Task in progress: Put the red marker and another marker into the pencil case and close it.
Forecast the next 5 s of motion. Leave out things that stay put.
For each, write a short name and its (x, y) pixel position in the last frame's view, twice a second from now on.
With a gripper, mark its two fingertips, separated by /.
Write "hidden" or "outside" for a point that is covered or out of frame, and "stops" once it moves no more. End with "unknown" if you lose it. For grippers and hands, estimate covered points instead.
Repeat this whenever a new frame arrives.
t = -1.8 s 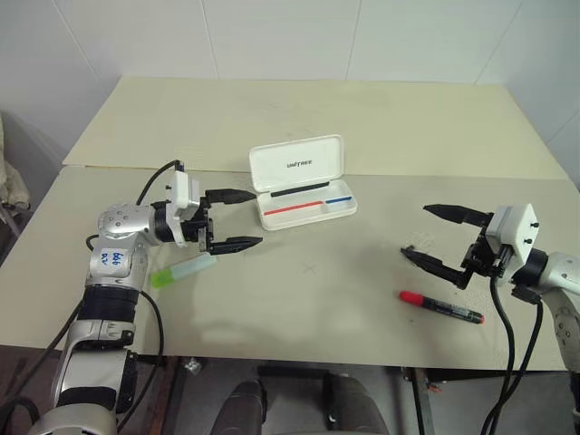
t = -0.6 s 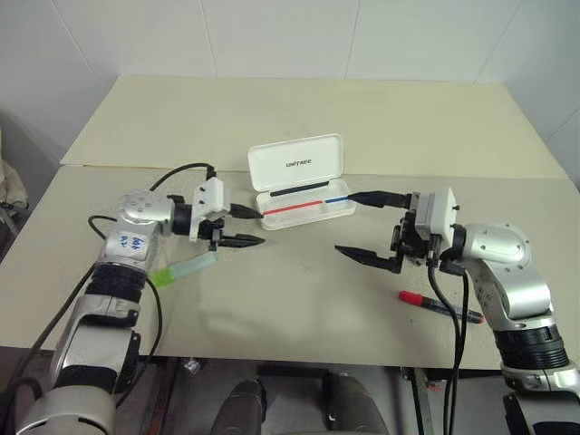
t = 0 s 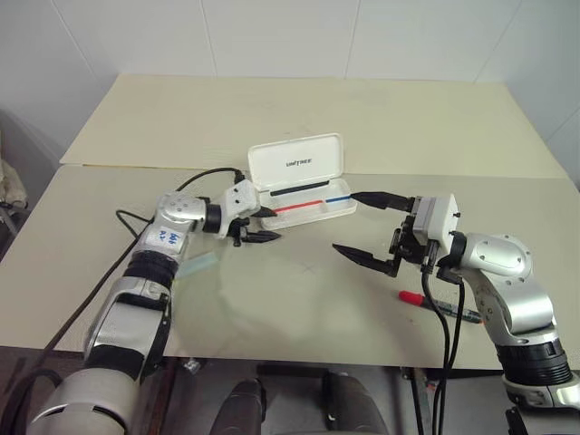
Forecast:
white pencil case: (302, 182) (300, 178) (299, 184) (305, 207) (312, 222) (317, 235) stops
red and black marker: (440, 306) (440, 306) (440, 306) (440, 306) (440, 306) (440, 306) (440, 306) (440, 306) (440, 306) (439, 309) (432, 296)
left gripper: (277, 215)/(281, 236) (280, 216)/(283, 228) (278, 224)/(280, 231) (279, 244)/(280, 255) (294, 260)/(292, 278) (308, 272)/(304, 296) (300, 239)/(297, 279) (284, 224)/(281, 277) (279, 240)/(273, 292) (273, 232)/(269, 284) (268, 224)/(265, 276)
right gripper: (350, 196)/(332, 245) (355, 189)/(337, 239) (364, 182)/(345, 232) (386, 185)/(365, 233) (398, 200)/(375, 243) (408, 214)/(383, 254) (409, 227)/(388, 266) (432, 244)/(415, 285) (446, 273)/(433, 314) (442, 293)/(435, 316) (433, 290)/(431, 302)

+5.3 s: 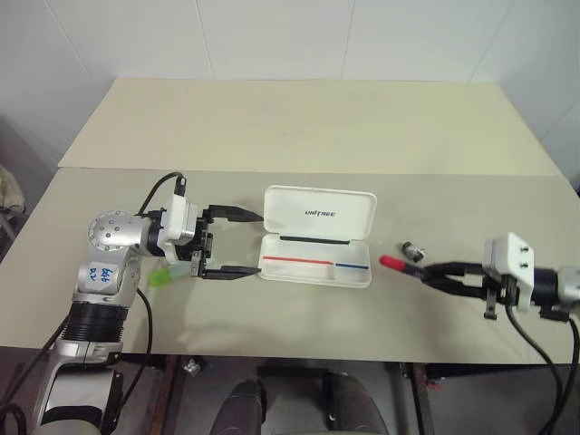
red and black marker: (422, 274) (343, 241) (320, 242) (312, 233) (311, 242) stops
pale blue marker with green cap: (183, 270) (181, 270) (175, 270) (175, 270) (175, 270) (175, 270) (175, 269) (180, 264) (209, 252) (271, 245) (301, 254)
left gripper: (264, 218)/(262, 270) (244, 216)/(245, 266) (225, 221)/(229, 271) (221, 223)/(227, 272) (208, 224)/(217, 271) (170, 235)/(186, 274) (164, 260)/(178, 289) (172, 259)/(179, 274) (202, 245)/(206, 263) (263, 237)/(263, 256) (293, 245)/(293, 263)
right gripper: (422, 269)/(421, 280) (347, 236)/(347, 248) (322, 236)/(321, 248) (314, 223)/(313, 242) (322, 211)/(321, 255) (336, 195)/(335, 250) (342, 190)/(337, 245) (351, 192)/(343, 246) (365, 204)/(354, 253) (398, 234)/(383, 276) (409, 241)/(389, 283)

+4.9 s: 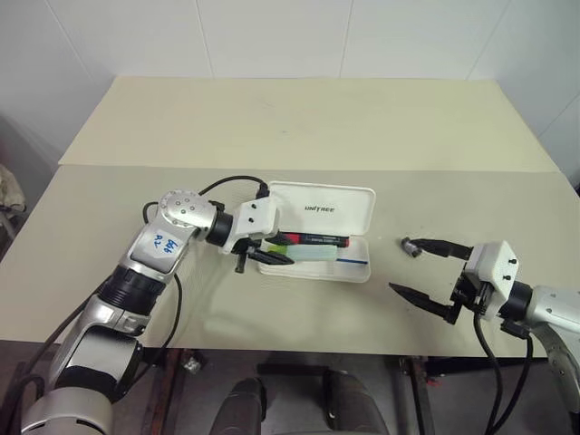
pale blue marker with green cap: (303, 253) (296, 261) stops
small grey and black eraser: (412, 247) (412, 247) (412, 247) (412, 247) (412, 247) (417, 245) (356, 251) (346, 264) (348, 270) stops
left gripper: (295, 243)/(295, 262) (289, 252)/(289, 269) (303, 238)/(301, 279) (279, 221)/(276, 264) (253, 198)/(255, 244) (246, 194)/(249, 241) (251, 198)/(253, 246) (251, 202)/(255, 250) (251, 200)/(255, 248) (244, 194)/(247, 227) (235, 187)/(237, 201)
right gripper: (409, 241)/(389, 284) (411, 239)/(389, 280) (411, 236)/(388, 276) (427, 228)/(398, 250) (416, 237)/(397, 250) (418, 239)/(407, 247) (354, 246)/(350, 258) (344, 257)/(341, 269) (340, 249)/(339, 285) (359, 220)/(351, 260) (383, 198)/(368, 239)

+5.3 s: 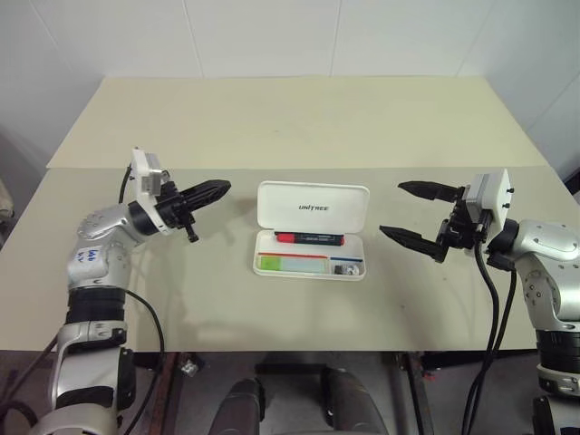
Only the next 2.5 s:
white pencil case: (317, 235) (317, 235) (317, 242) (316, 253) stops
left gripper: (229, 182)/(231, 186) (253, 185)/(255, 188) (269, 198)/(271, 202) (285, 229)/(286, 232) (296, 251)/(297, 255) (303, 250)/(303, 253)
right gripper: (398, 185)/(379, 227) (394, 185)/(374, 226) (392, 188)/(371, 228) (385, 194)/(365, 234) (379, 200)/(359, 238) (377, 202)/(356, 239)

